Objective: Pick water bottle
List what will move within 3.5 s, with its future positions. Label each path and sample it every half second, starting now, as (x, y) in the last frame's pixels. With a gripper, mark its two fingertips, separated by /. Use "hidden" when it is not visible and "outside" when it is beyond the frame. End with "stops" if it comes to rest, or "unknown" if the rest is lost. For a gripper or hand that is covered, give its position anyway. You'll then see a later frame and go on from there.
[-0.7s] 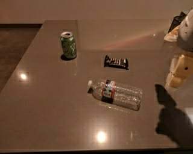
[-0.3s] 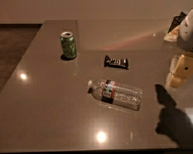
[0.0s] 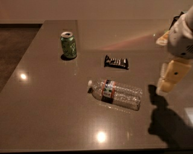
clear plastic water bottle: (116, 93) (116, 93) (116, 93) (116, 92) (115, 90) (116, 86) (118, 77) (120, 69)
robot gripper: (160, 94)/(157, 42) (138, 102)/(136, 54) (125, 107)/(124, 63) (119, 107)/(119, 72) (116, 101)/(117, 83) (118, 96)/(119, 80) (120, 86)/(121, 72) (122, 79)/(122, 65)

